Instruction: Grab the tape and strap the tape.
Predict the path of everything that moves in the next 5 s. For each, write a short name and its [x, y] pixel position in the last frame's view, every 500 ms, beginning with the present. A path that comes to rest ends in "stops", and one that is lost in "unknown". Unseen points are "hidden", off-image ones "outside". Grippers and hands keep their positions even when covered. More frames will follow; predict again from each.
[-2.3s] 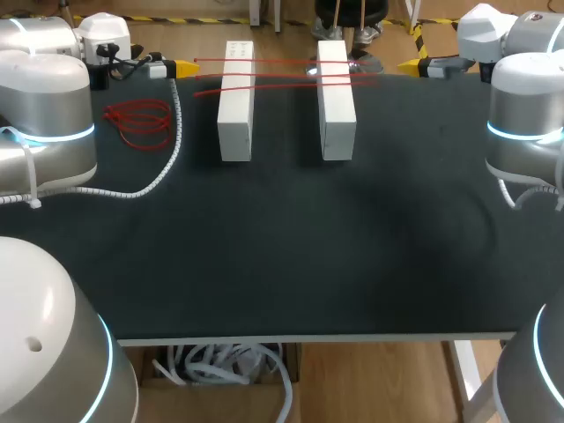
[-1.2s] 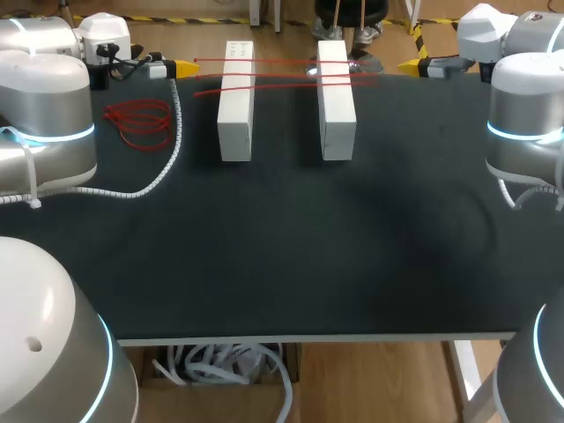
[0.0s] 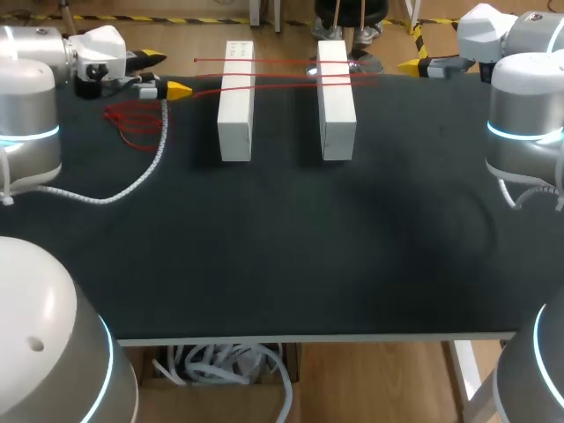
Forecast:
robot's left gripper: [173, 72] [180, 79] [188, 81] [192, 84] [195, 85] [201, 86] [199, 84] [196, 87] [193, 90] stops

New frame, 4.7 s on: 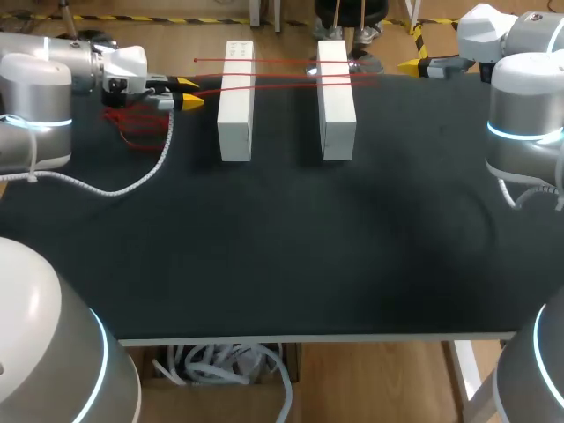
red tie wire: [286, 85] [286, 84] [286, 83] [286, 86] [287, 86] [289, 80] [298, 69] [312, 49] [326, 33] [342, 32] [359, 30]
robot's left gripper: [195, 93] [196, 93] [197, 93] [190, 85] [190, 71] [199, 61] [209, 50] [220, 38] [238, 30] [255, 24] [263, 23]

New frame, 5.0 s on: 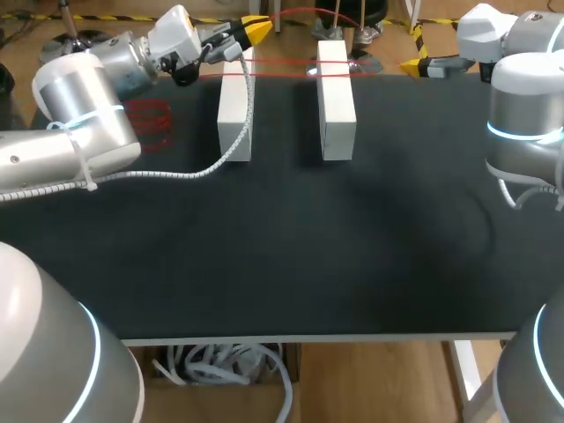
robot's right gripper: [427, 46] [427, 46] [427, 46] [438, 38] [438, 39] [436, 40] [433, 38] [438, 31] [432, 33] [441, 27] [445, 15]

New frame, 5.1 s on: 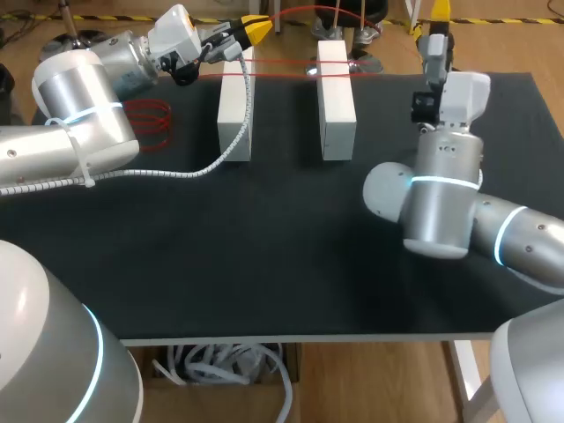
robot's right gripper: [447, 15] [460, 8] [462, 3] [458, 17] [463, 17] [457, 38] [459, 62] [436, 65] [451, 65] [456, 65] [461, 57]

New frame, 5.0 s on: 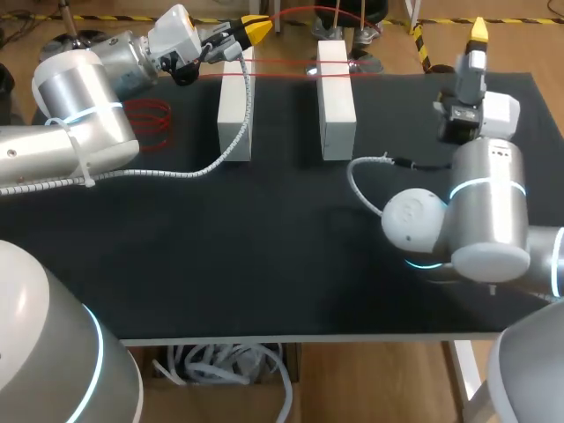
red tie wire: [365, 26] [365, 26] [365, 26] [365, 26] [365, 26] [365, 26] [365, 26] [365, 26] [367, 22] [369, 18] [372, 16]
robot's right gripper: [461, 57] [450, 52] [438, 51] [446, 42] [454, 41] [450, 38] [441, 33] [435, 38] [432, 41] stops

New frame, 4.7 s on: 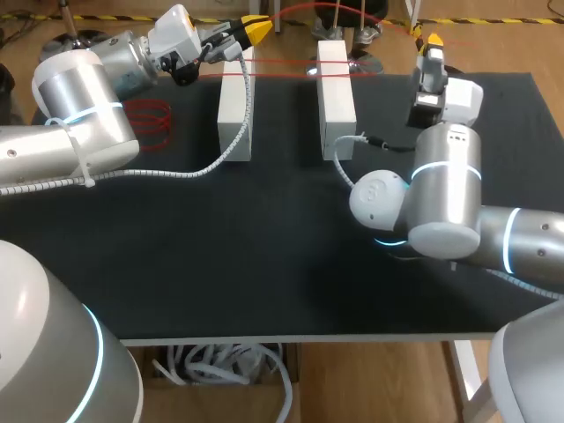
robot's left gripper: [263, 22] [263, 22] [263, 22] [263, 22] [263, 22] [263, 22] [263, 23] [261, 14] [253, 4] outside outside
robot's right gripper: [432, 43] [436, 33] [448, 29] [450, 25] [445, 26] [441, 25] stops

